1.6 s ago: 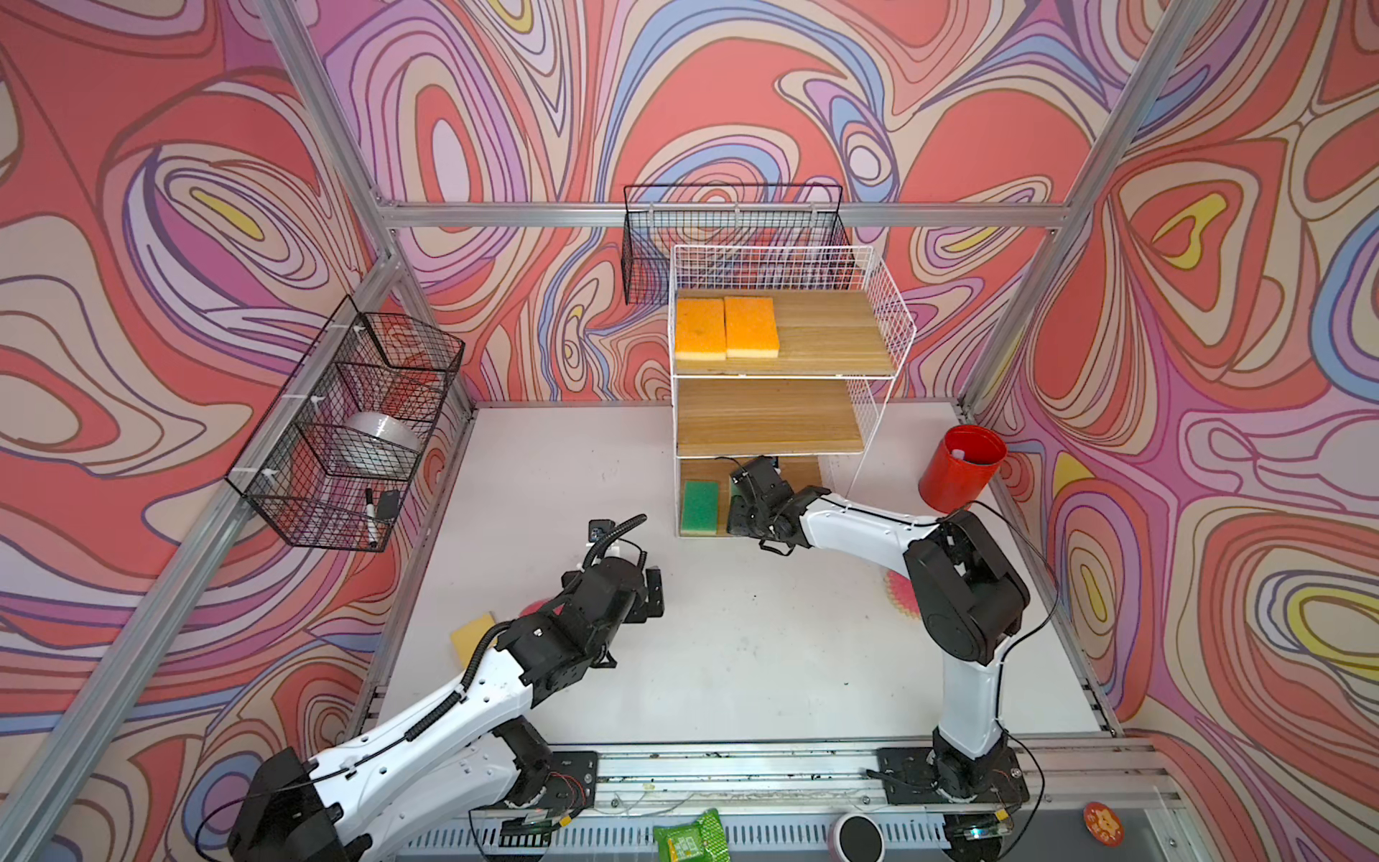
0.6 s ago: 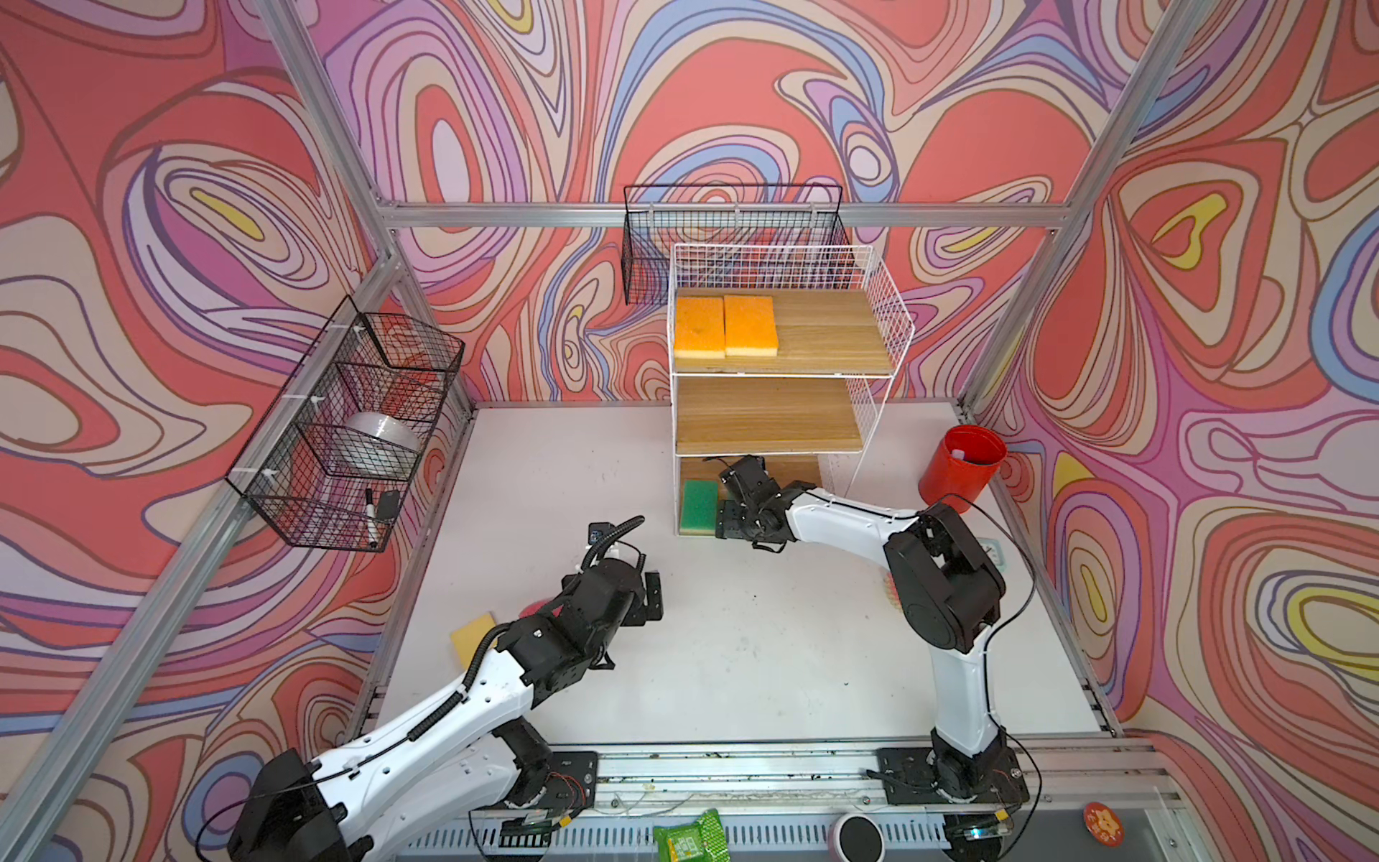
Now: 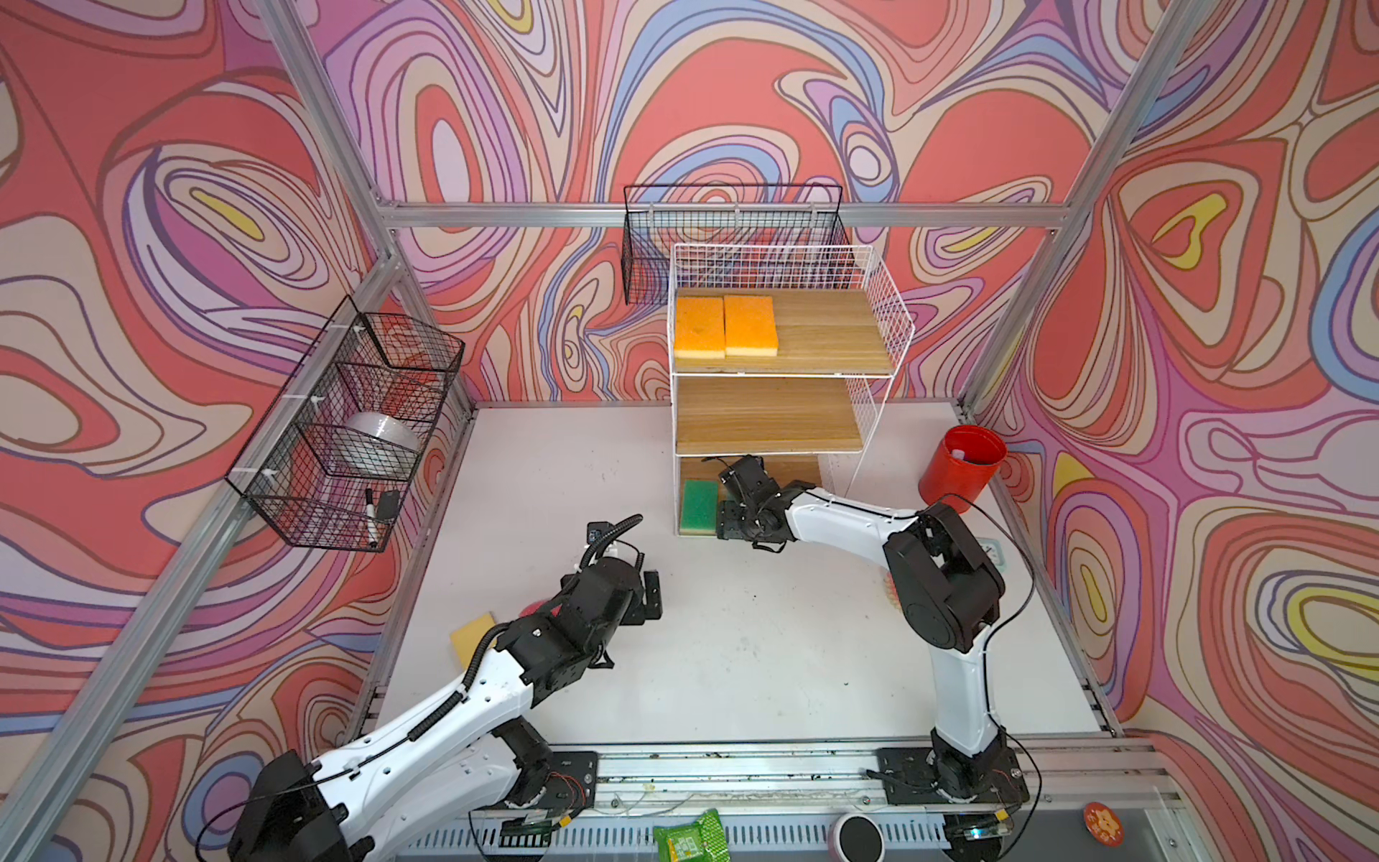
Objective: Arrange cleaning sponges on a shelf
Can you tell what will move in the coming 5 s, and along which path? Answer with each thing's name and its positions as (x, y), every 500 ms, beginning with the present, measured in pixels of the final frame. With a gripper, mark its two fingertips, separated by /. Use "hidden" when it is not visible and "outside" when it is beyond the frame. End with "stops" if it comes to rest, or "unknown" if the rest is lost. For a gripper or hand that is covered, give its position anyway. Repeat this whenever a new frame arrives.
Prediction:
robot's right gripper: (724, 523)/(758, 526) (717, 523)/(751, 523) (715, 525)/(749, 524) (713, 526)/(753, 524) (713, 526)/(754, 523) (710, 511)/(752, 509) (734, 509)/(759, 509) (755, 510)/(755, 510) (761, 513)/(761, 513) (755, 513)/(755, 513) (748, 510)/(748, 510)

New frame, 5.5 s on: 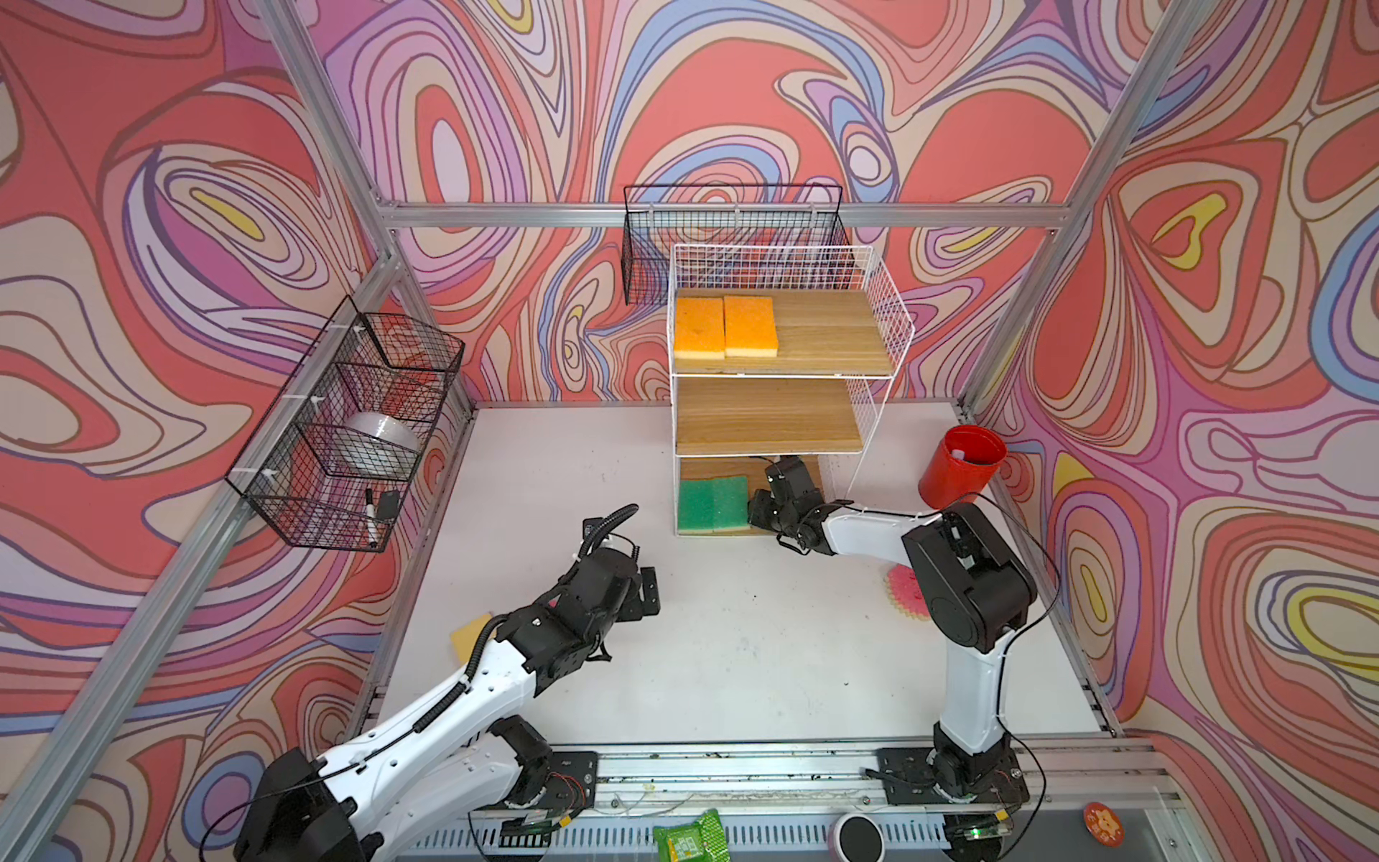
round pink sponge: hidden hidden (545, 631) (545, 631) (545, 631) (545, 631) (556, 630) (593, 620) (641, 601) stops
robot's left gripper: (595, 578)/(652, 573) (570, 573)/(631, 563) (542, 587)/(606, 573) (518, 600)/(581, 575) (529, 620)/(548, 608) (502, 629)/(504, 628) (511, 641)/(512, 639) (555, 637)/(556, 636) (616, 615)/(617, 614) (584, 597)/(616, 582) (569, 606)/(608, 589)
robot's right gripper: (748, 505)/(762, 510) (755, 506)/(776, 511) (759, 508)/(782, 511) (762, 514)/(795, 518) (757, 517)/(785, 520) (751, 519)/(776, 523) (749, 519)/(774, 522) (741, 525)/(766, 526) (713, 559)/(741, 554) (676, 582)/(709, 571) (665, 598)/(694, 587)

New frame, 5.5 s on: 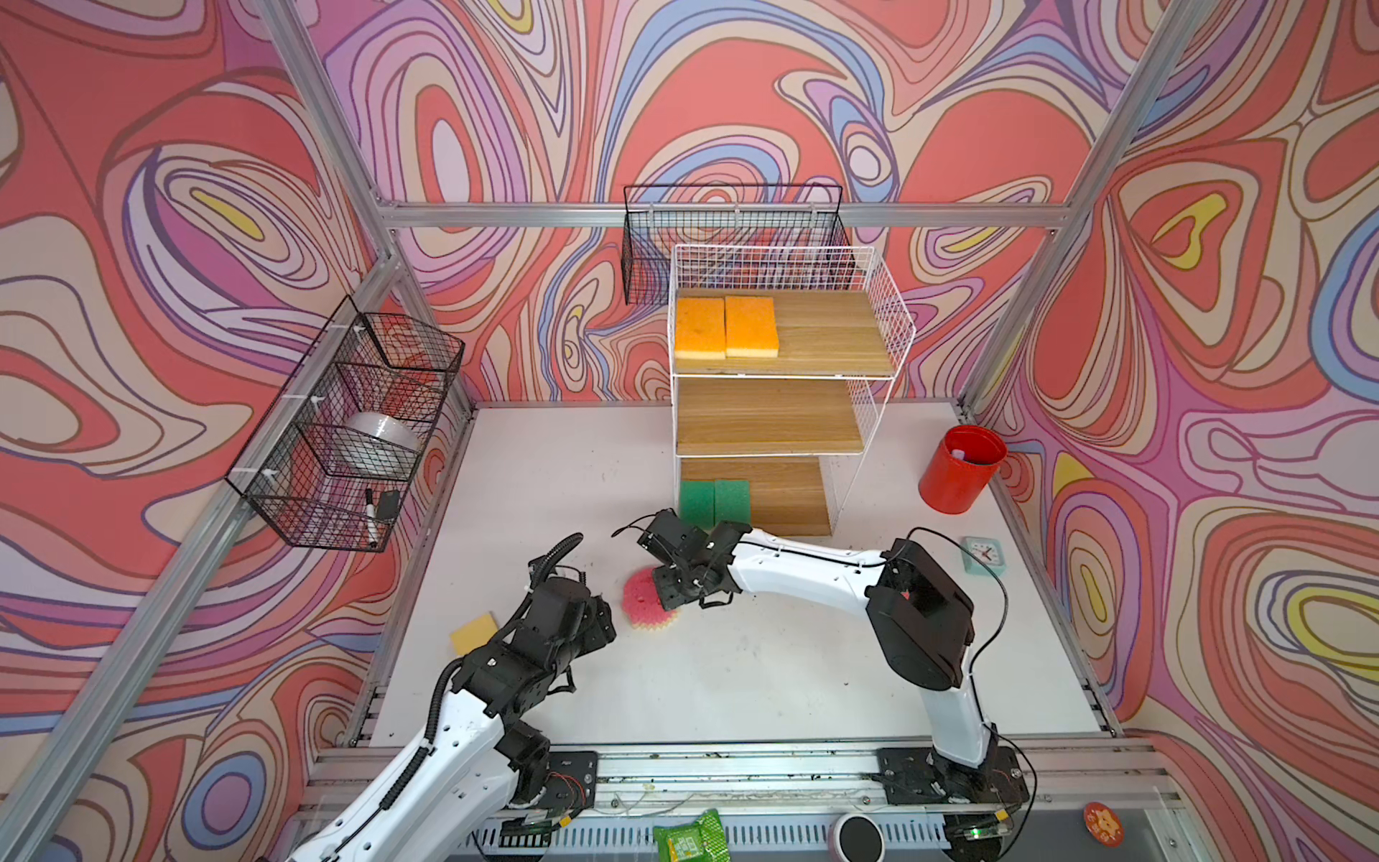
round pink sponge: (651, 599) (651, 599) (652, 600) (673, 576) (724, 514) (737, 475) (719, 455) (712, 449) stops
robot's left gripper: (569, 623)/(608, 607) (569, 621)/(607, 606) (568, 621)/(606, 606) (572, 623)/(609, 609) (595, 591)/(632, 582) (652, 522)/(692, 516) (674, 498)/(711, 495) (684, 492)/(710, 490) (699, 483)/(717, 482) (701, 475)/(719, 473) (701, 466)/(719, 465)
robot's right gripper: (663, 592)/(690, 582) (665, 599)/(683, 592) (667, 598)/(677, 594) (688, 585)/(698, 582) (754, 519)/(766, 518) (759, 469)/(771, 470) (739, 461)/(752, 461) (729, 455)/(742, 455) (721, 452)/(744, 452) (715, 451)/(745, 451) (711, 448)/(742, 448)

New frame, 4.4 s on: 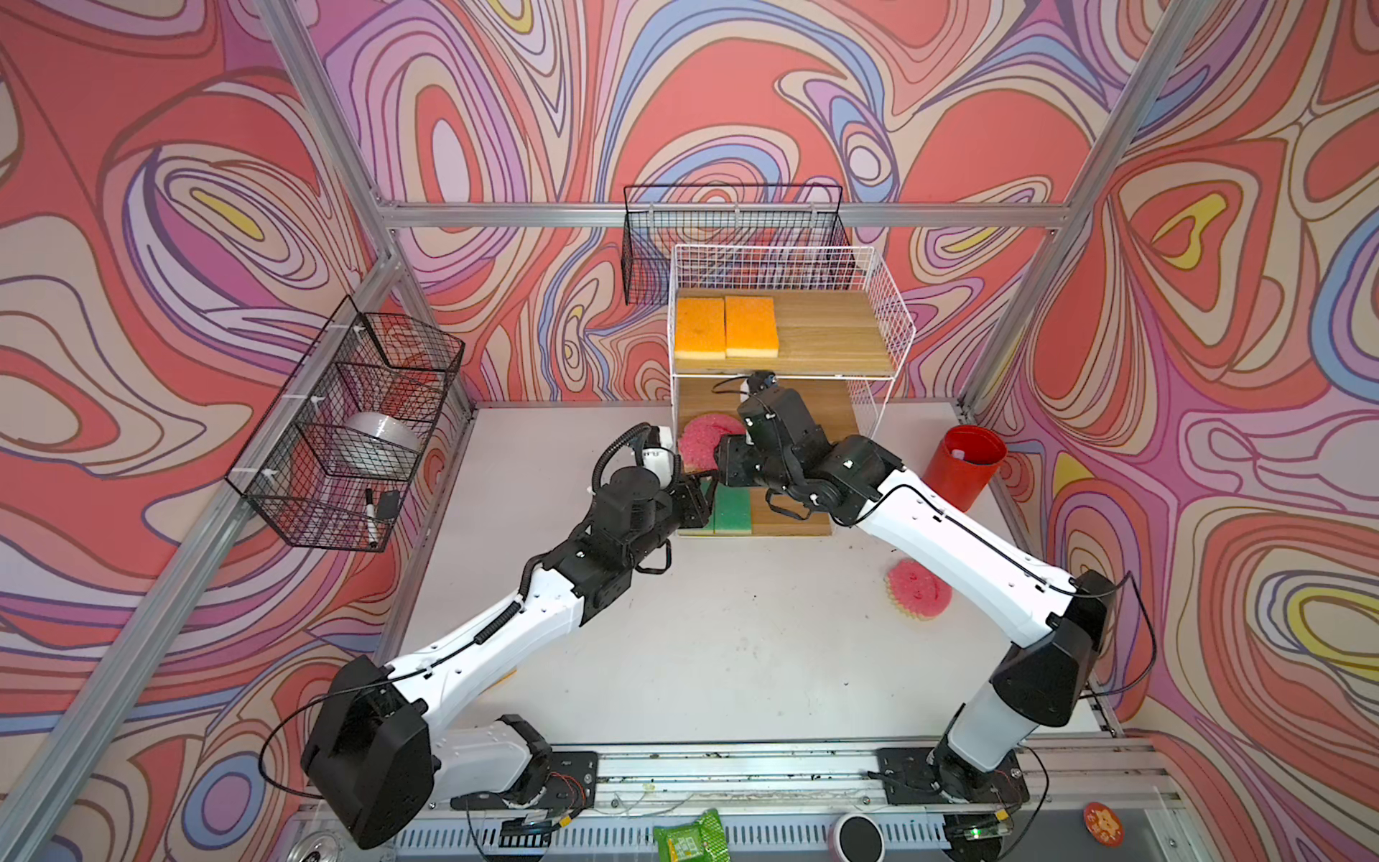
robot's left gripper: (701, 475)/(719, 474) (701, 469)/(719, 467) (702, 464)/(721, 463) (698, 465)/(720, 464) (696, 468)/(721, 466) (690, 461)/(718, 458) (695, 460)/(725, 458) (699, 461)/(728, 460) (706, 456)/(737, 455) (705, 447)/(740, 446) (650, 490)/(702, 487)
robot's right gripper: (716, 451)/(745, 451) (711, 449)/(742, 449) (711, 447)/(742, 447) (720, 456)/(751, 456) (732, 460)/(763, 460) (765, 474)/(795, 473) (770, 479)/(799, 479) (775, 481)/(805, 479) (784, 480)/(814, 478) (787, 483)/(817, 481) (763, 535)/(791, 527)

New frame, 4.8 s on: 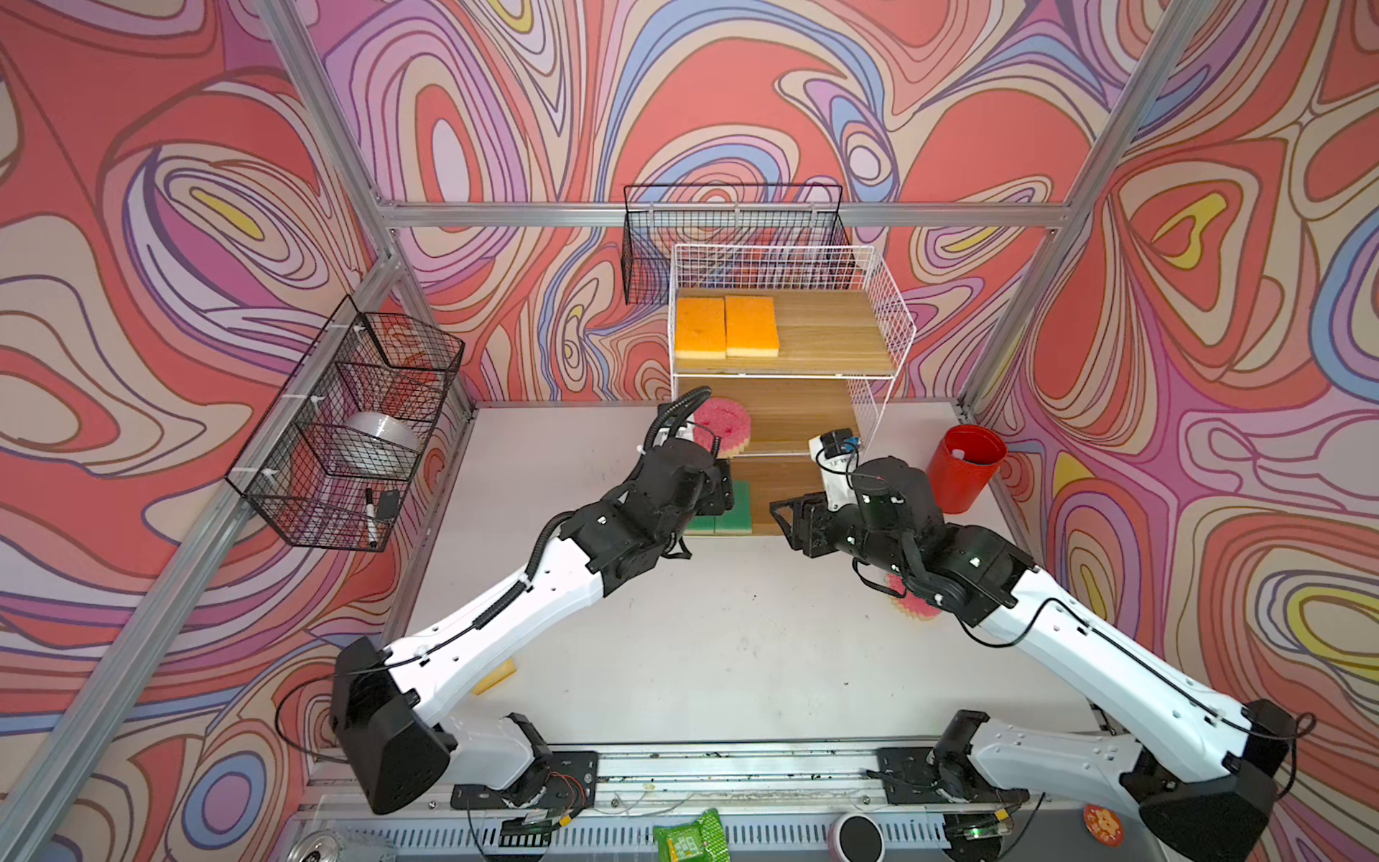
yellow-orange rectangular sponge: (489, 662) (489, 662) (489, 662) (489, 662) (489, 662) (489, 657) (506, 631) (514, 620) stops
robot's left gripper: (684, 465)/(729, 464) (587, 527)/(649, 517) (508, 600)/(563, 564) (474, 631)/(527, 589) (457, 677)/(500, 629) (464, 671)/(499, 623) (482, 644)/(510, 609) (509, 625)/(537, 599) (486, 620)/(526, 583) stops
robot's right gripper: (772, 507)/(801, 501) (731, 572)/(757, 562) (722, 589)/(755, 581) (729, 583)/(769, 576) stops

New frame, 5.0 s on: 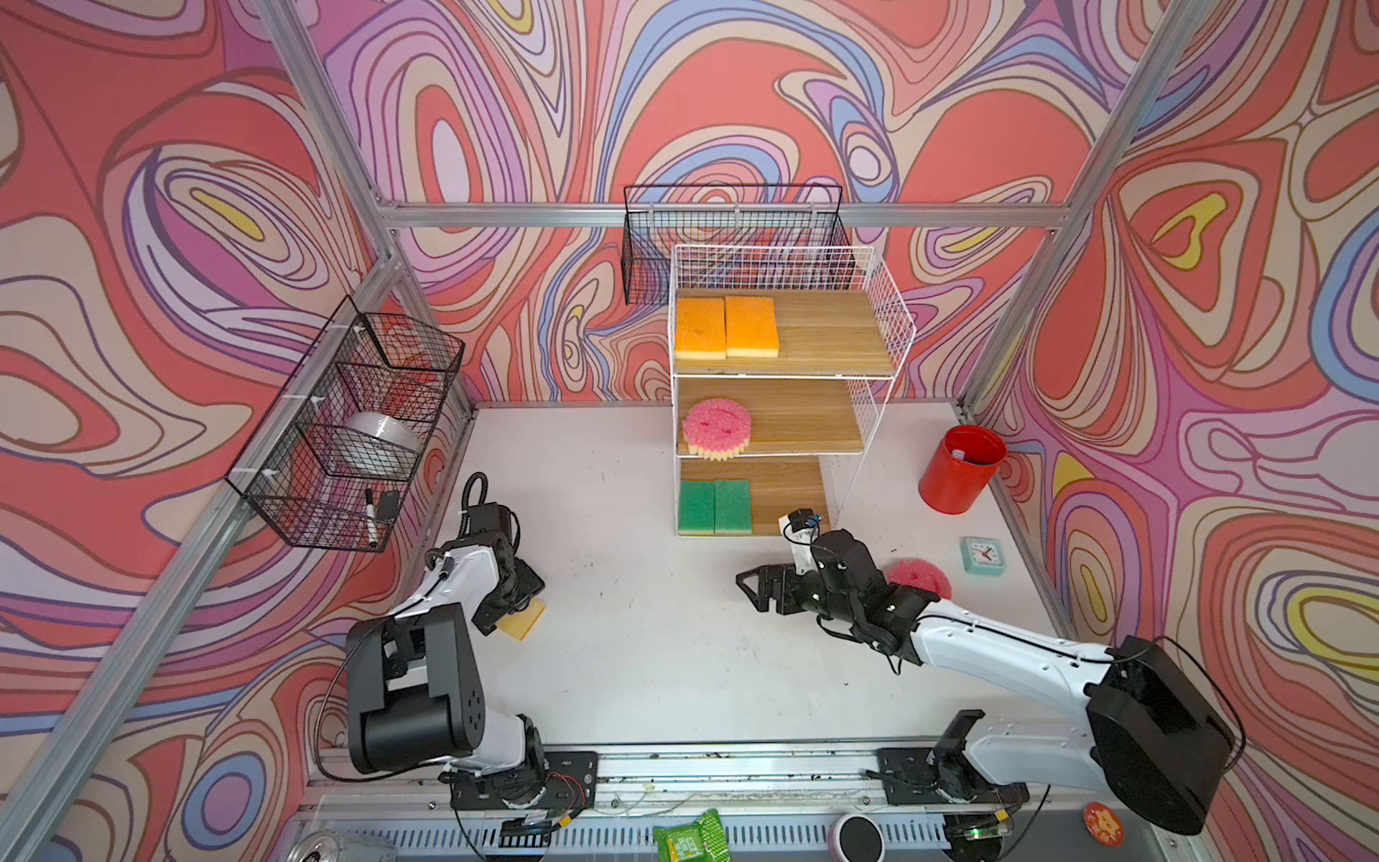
yellow-orange rectangular sponge: (519, 614) (524, 609) (548, 582) (597, 564) (620, 550) (627, 541) (627, 541) (629, 539) (647, 548) (644, 558) (642, 582)
robot's left gripper: (493, 622)/(527, 593) (501, 615)/(526, 595) (524, 579)/(549, 560) (588, 570)/(612, 556) (611, 554)/(633, 539) (618, 551)/(639, 536) (621, 551)/(641, 536) (614, 555)/(646, 531) (578, 537)/(621, 509) (548, 557)/(591, 525) (548, 574)/(592, 541)
robot's right gripper: (738, 579)/(776, 574) (738, 578)/(776, 574) (736, 579)/(772, 574) (701, 577)/(719, 572) (650, 589)/(670, 582) (629, 563)/(646, 558) (635, 557)/(645, 554) (642, 554)/(646, 553) (657, 563)/(662, 561) (657, 584)/(661, 580) (652, 624)/(670, 600)

